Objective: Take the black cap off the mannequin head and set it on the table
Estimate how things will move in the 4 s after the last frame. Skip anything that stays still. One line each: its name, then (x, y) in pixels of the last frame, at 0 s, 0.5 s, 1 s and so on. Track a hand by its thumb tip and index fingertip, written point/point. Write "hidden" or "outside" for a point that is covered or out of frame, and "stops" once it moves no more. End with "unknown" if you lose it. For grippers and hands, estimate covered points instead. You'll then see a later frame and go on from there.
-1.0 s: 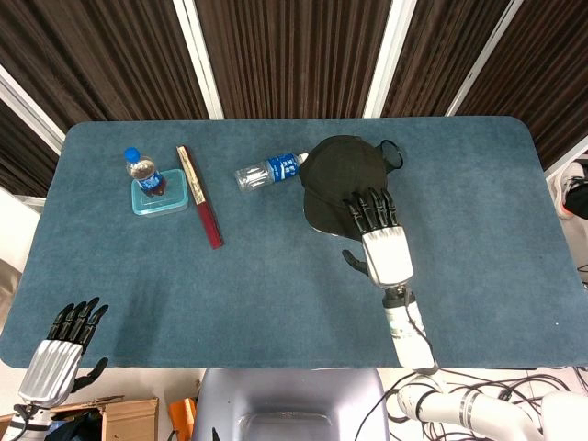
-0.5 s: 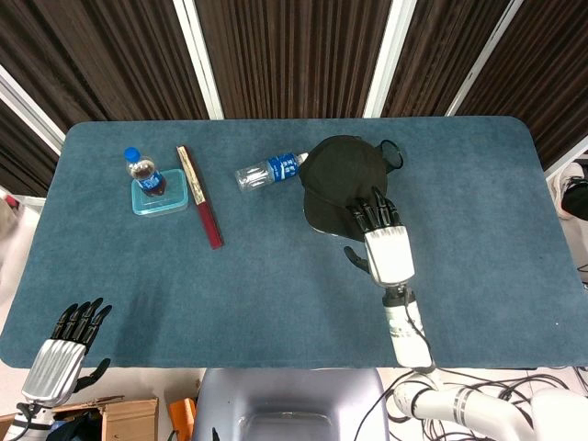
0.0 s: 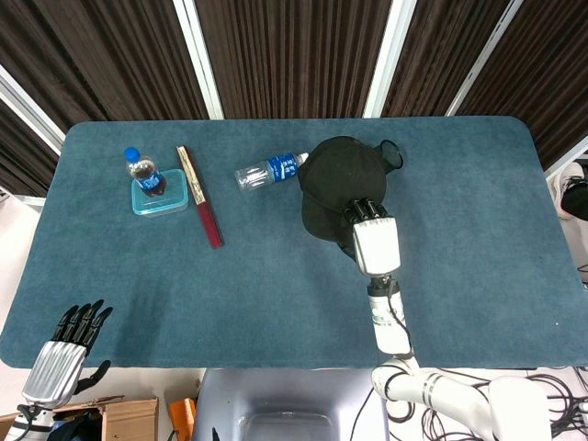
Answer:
black baseball cap: (342, 187) (341, 172) (342, 161) (367, 142) (452, 161) (458, 212) (435, 246) (431, 261) (432, 263)
left robot hand: (108, 362)/(111, 309) (109, 362)/(112, 309) (109, 362)/(111, 309) (109, 362)/(111, 309) (112, 363)/(115, 309) (114, 363)/(118, 310) (118, 365)/(124, 313) (119, 367)/(125, 314) (115, 367)/(119, 313)
right robot hand: (337, 241)/(345, 211) (338, 214)/(346, 200) (338, 206)/(345, 193) (364, 204)/(363, 189) (446, 232)/(447, 220) (450, 258)/(451, 250) (429, 287)/(431, 272) (434, 321)/(426, 289) (439, 343)/(423, 298)

